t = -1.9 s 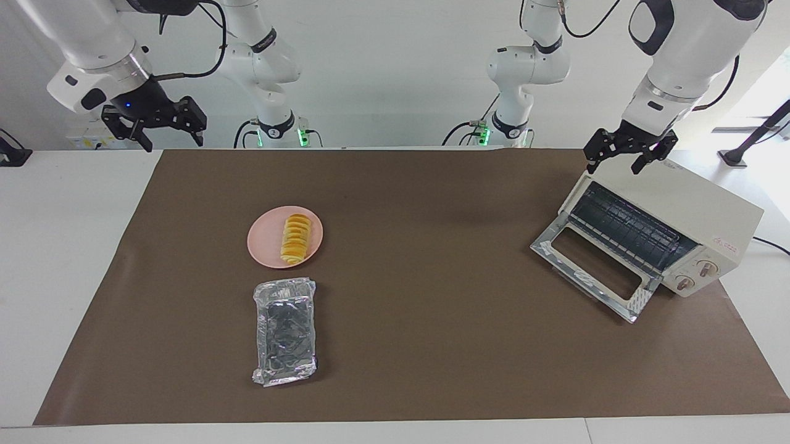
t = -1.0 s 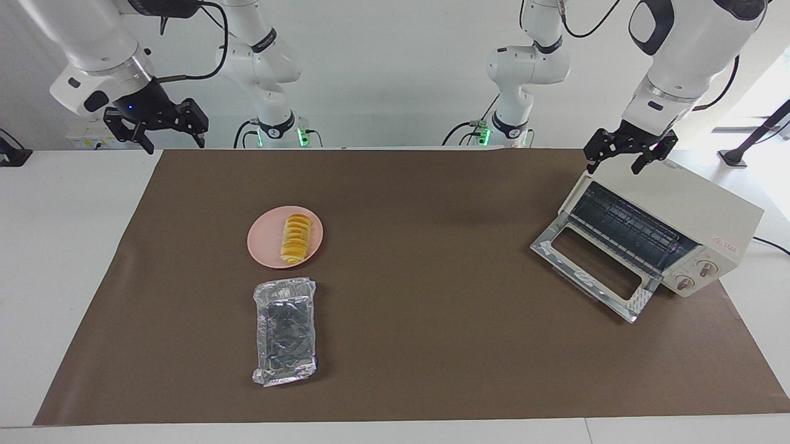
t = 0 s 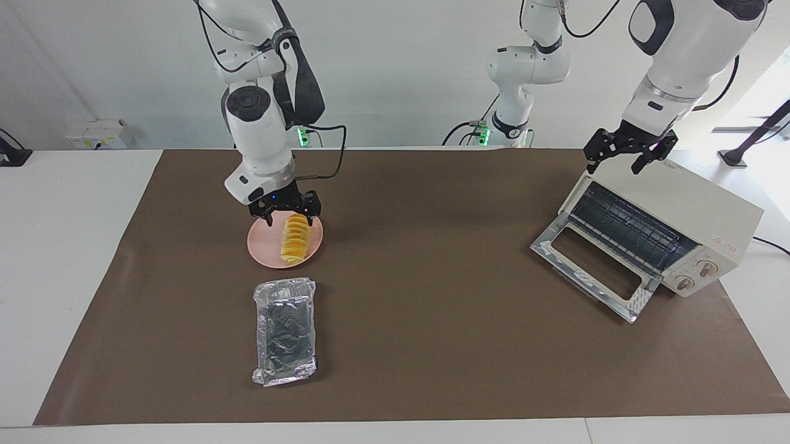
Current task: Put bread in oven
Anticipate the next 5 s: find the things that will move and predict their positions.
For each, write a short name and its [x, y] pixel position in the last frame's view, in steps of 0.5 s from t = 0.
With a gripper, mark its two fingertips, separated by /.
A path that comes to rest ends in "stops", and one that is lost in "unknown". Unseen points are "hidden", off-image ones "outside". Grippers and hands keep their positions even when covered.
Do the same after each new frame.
yellow ridged bread: [295, 238] [295, 238] [295, 238] [294, 239] [287, 243] [272, 252] [261, 275] [276, 318] [287, 337] stops
robot's right gripper: [271, 222]/[308, 222] [271, 239]/[305, 239] [275, 234]/[307, 235] [280, 238]/[305, 239] [289, 240]/[297, 240] [280, 235]/[284, 235] [258, 265]/[264, 265] [275, 316]/[280, 315] [284, 333]/[289, 332] [280, 333]/[302, 328] [249, 327]/[288, 319]

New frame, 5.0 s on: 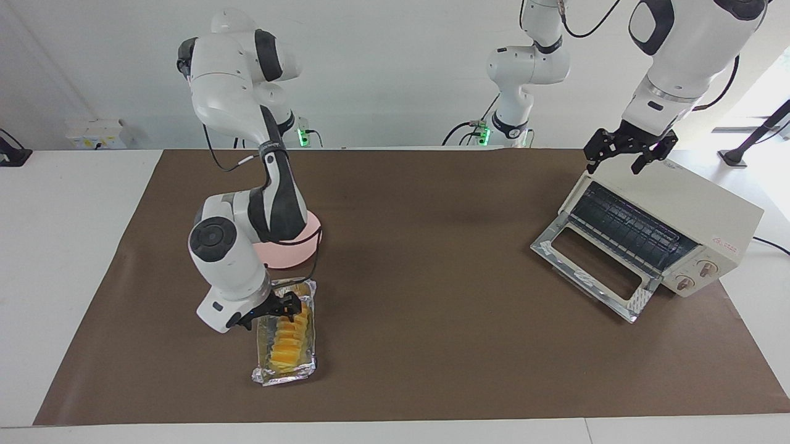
yellow ridged bread: [289, 335] [289, 335] [289, 335] [289, 331] [301, 314] [355, 279] [406, 252] [435, 249] stops
aluminium foil tray: [285, 331] [285, 331] [285, 330] [286, 327] [301, 310] [358, 273] [409, 245] [439, 242] stops
robot's right gripper: [251, 326]/[290, 319] [240, 331]/[276, 324] [246, 335]/[269, 329] [259, 333]/[260, 333] [260, 308]/[261, 308] [311, 257]/[312, 257] [384, 248]/[384, 247] [408, 247]/[409, 247] [417, 241]/[418, 241] [407, 235]/[429, 235] [333, 239]/[369, 241]

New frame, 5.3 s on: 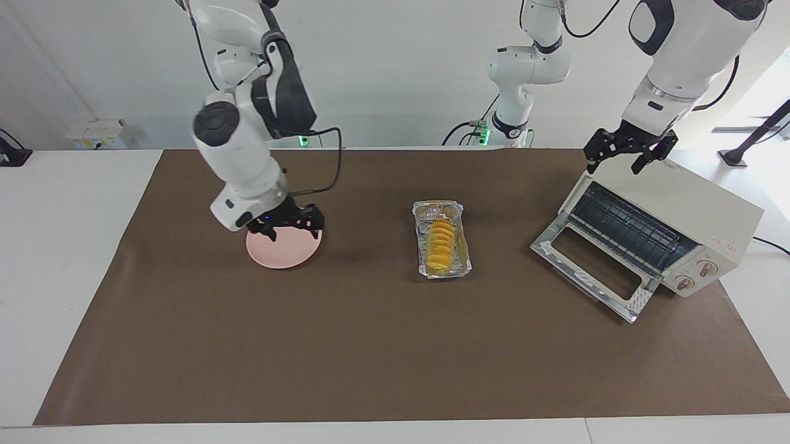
yellow ridged bread: [439, 247] [439, 247] [439, 247] [439, 247] [439, 247] [439, 247] [439, 247] [439, 247] [440, 246] [448, 245] [486, 253]
aluminium foil tray: [441, 239] [441, 239] [441, 239] [441, 239] [441, 239] [441, 239] [441, 239] [441, 239] [441, 239] [450, 239] [488, 246]
robot's left gripper: [593, 171]/[635, 170] [593, 171]/[635, 170] [588, 171]/[630, 171] [522, 167]/[563, 168] [440, 200]/[478, 194] [407, 225]/[442, 218] [400, 238]/[433, 231] [399, 241]/[431, 234] [406, 244]/[424, 240] [418, 241]/[419, 241] [458, 255]/[459, 255]
robot's right gripper: [270, 238]/[309, 235] [198, 209]/[242, 202] [176, 179]/[221, 171] [175, 168]/[220, 160] stops

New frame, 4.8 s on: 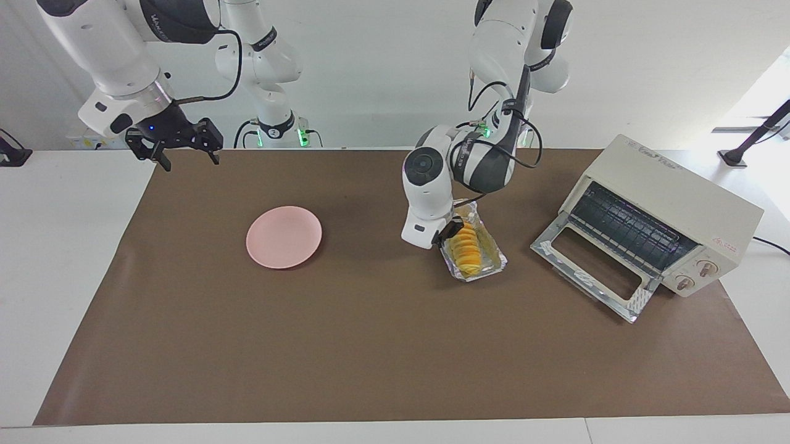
yellow ridged bread: [465, 248] [527, 264] [595, 252] [609, 240] [617, 237] [624, 232] stops
aluminium foil tray: [468, 241] [528, 256] [596, 251] [614, 239] [621, 235] [627, 229] stops
robot's left gripper: [440, 247]/[441, 247] [500, 267]/[500, 266] [569, 267]/[570, 267] [591, 253]/[591, 253] [599, 251]/[600, 250] [612, 245]/[613, 245] [615, 239]/[616, 238] [614, 237]/[614, 236] [606, 244]/[621, 229] [604, 247]/[622, 229] [603, 252]/[626, 229]

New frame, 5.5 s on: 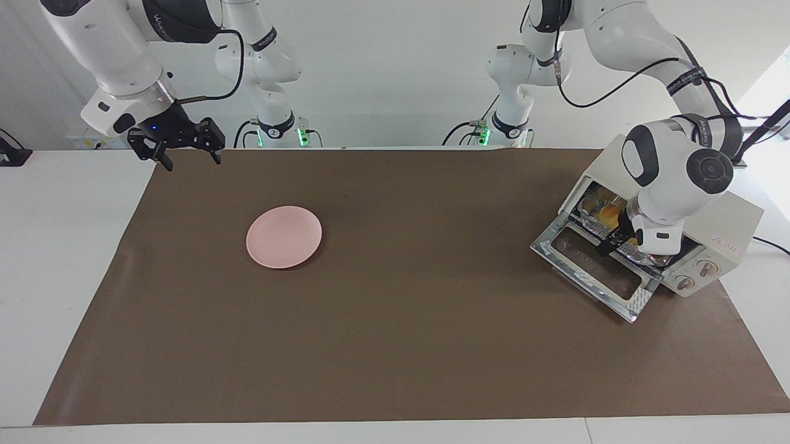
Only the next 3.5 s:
robot's left gripper: [602, 252]/[626, 230] [605, 253]/[632, 231] [635, 213]/[668, 198] [633, 183]/[668, 171] [617, 185]/[653, 174] [607, 185]/[645, 176] [598, 184]/[637, 177] [584, 182]/[624, 178]

